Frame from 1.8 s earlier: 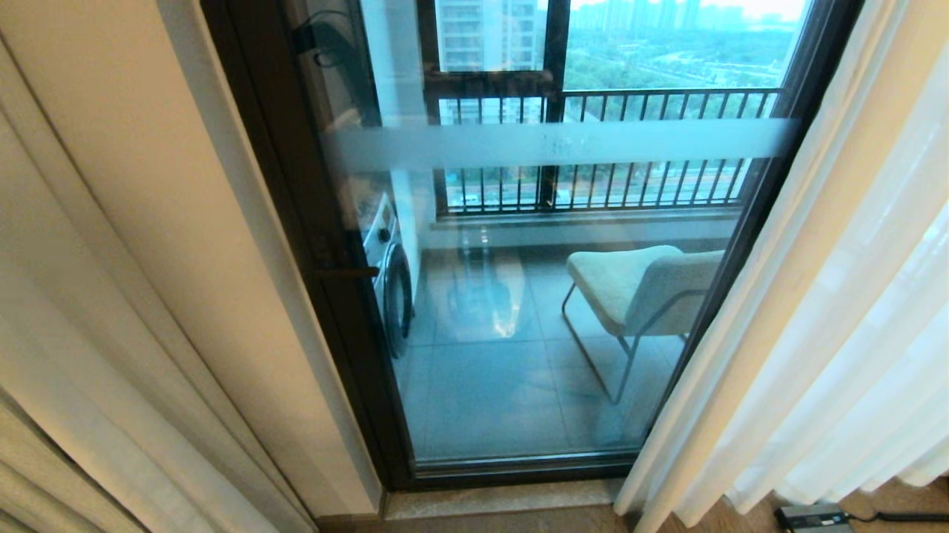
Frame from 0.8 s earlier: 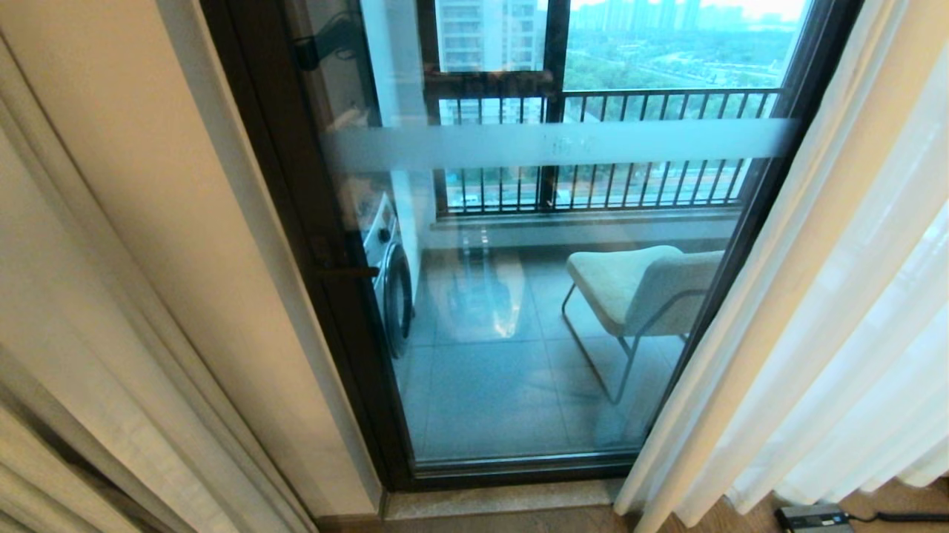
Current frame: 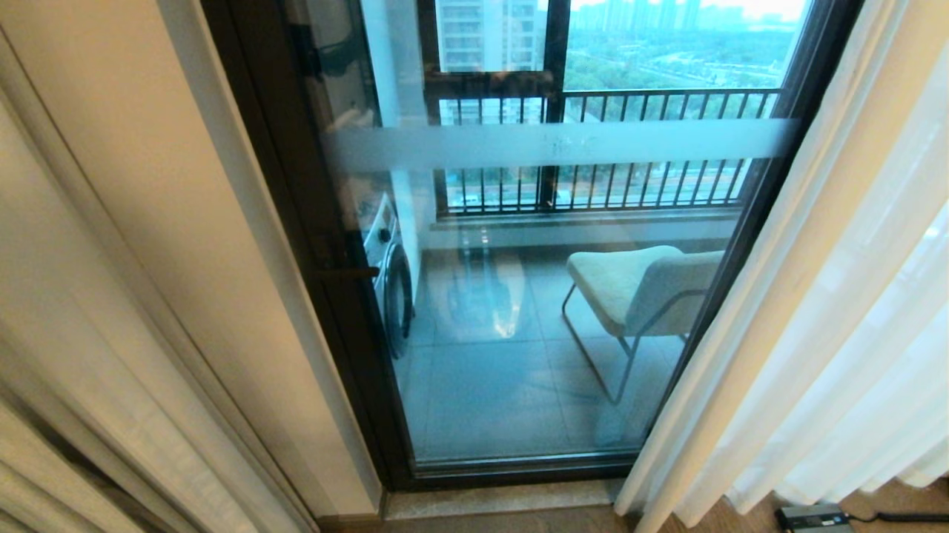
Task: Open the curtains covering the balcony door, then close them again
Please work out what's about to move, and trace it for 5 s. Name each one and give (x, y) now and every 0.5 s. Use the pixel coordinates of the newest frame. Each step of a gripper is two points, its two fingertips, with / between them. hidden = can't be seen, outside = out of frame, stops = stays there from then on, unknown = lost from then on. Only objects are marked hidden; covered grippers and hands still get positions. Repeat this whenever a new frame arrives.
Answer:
robot's left gripper: outside outside (17, 311)/(19, 310) (81, 354)/(83, 354) (143, 435)/(145, 435) (96, 527)/(99, 527) outside outside outside outside outside

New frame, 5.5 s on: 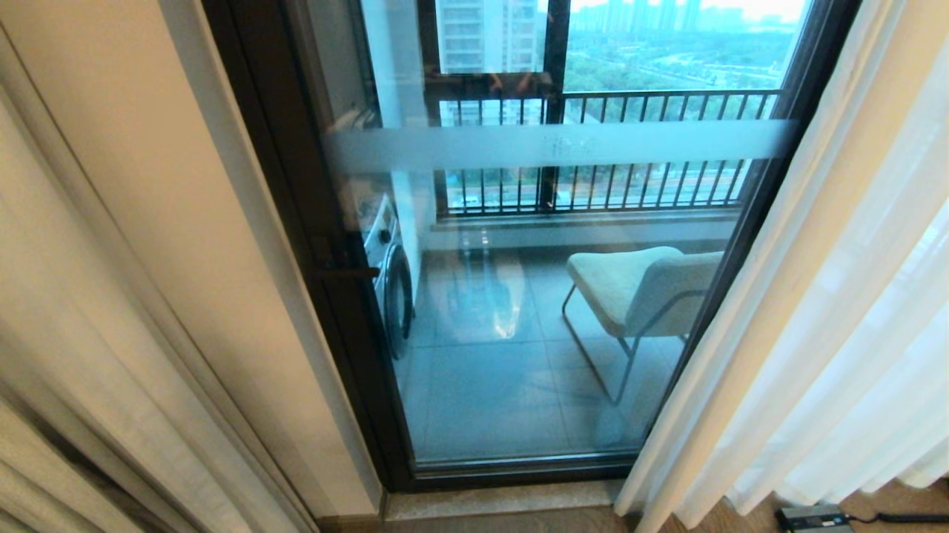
white sheer curtain: (842, 318) (831, 306) (820, 294) (805, 281) (780, 266) (752, 253) (720, 245) (687, 239) (657, 235) (633, 233) (629, 232)

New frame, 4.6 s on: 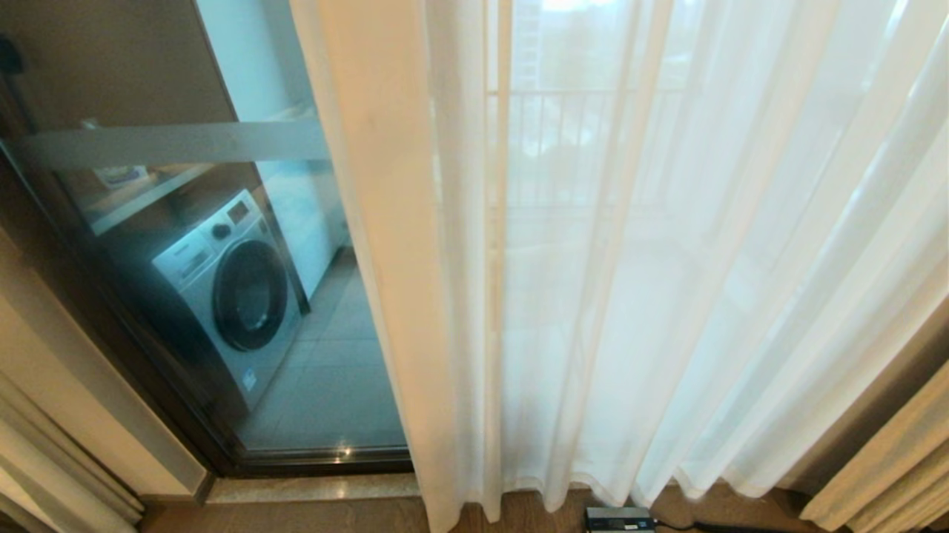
robot's right gripper: outside outside outside outside outside outside outside (722, 192)/(724, 190) (508, 178)/(510, 176) (407, 195)/(408, 194) (381, 188)/(383, 188)

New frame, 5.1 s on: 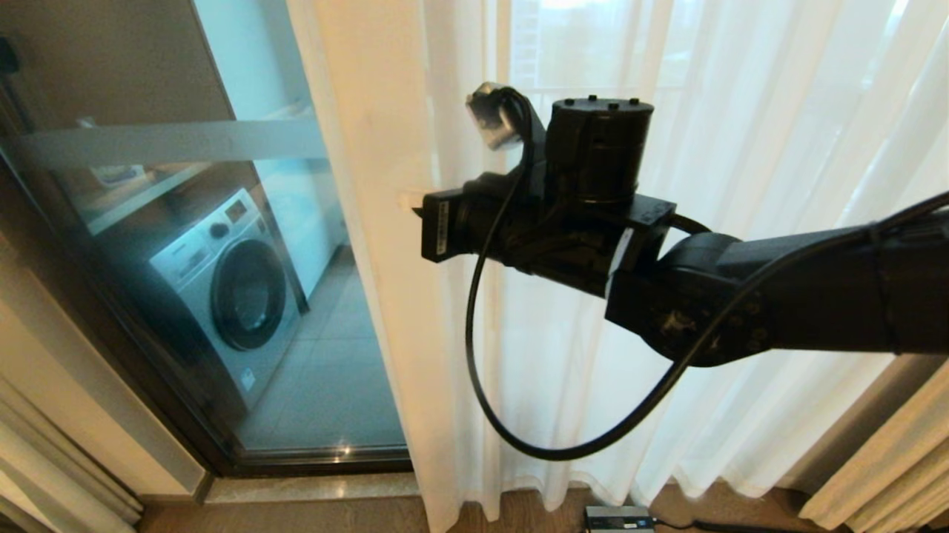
robot's right gripper: (377, 187)/(379, 186) (351, 205)/(363, 203) (330, 216)/(387, 205) (313, 214)/(385, 197) (316, 218)/(391, 198) (357, 214)/(424, 193) (406, 190)/(468, 173) (414, 180)/(480, 160) (443, 157)/(510, 137) (434, 162)/(496, 140) (436, 188)/(493, 165)

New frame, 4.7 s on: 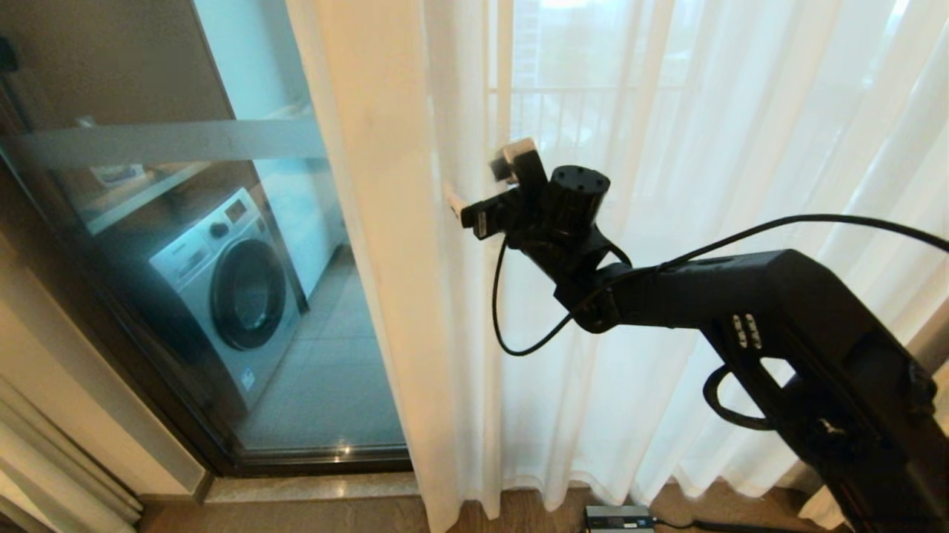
white sheer curtain: (629, 232) (629, 232) (629, 232) (630, 232) (633, 232) (639, 231) (645, 231) (658, 233) (667, 236) stops
robot's right gripper: (432, 180)/(491, 157) (441, 191)/(498, 168) (465, 183)/(493, 172) (484, 167)/(486, 166) (502, 124)/(504, 124) (546, 71)/(548, 70) (622, 43)/(625, 43) (697, 32)/(700, 32) (759, 54)/(762, 53) (784, 58)/(787, 58) (795, 60)/(798, 60)

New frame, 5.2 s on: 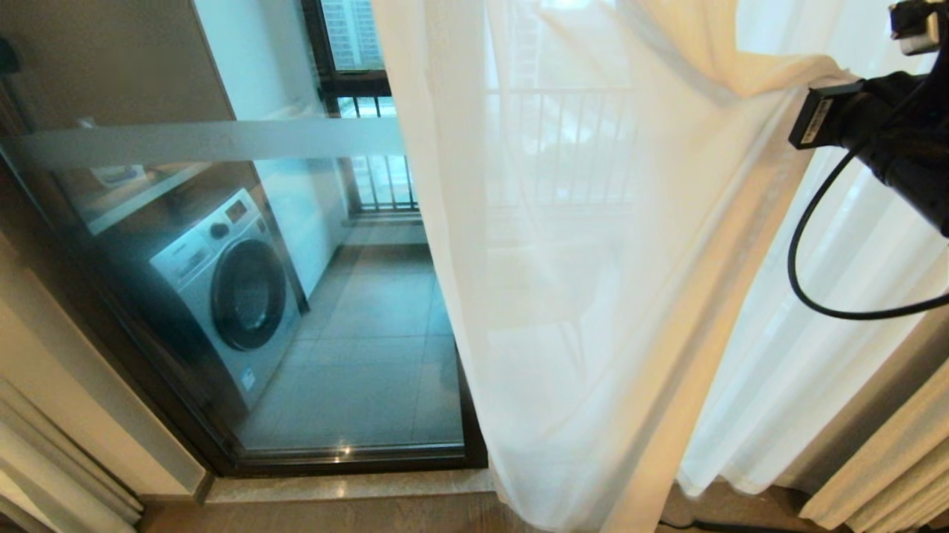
white sheer curtain: (664, 237) (664, 237) (663, 237) (653, 237) (622, 238) (592, 240) (563, 240) (551, 240) (556, 239) (552, 236) (569, 241)

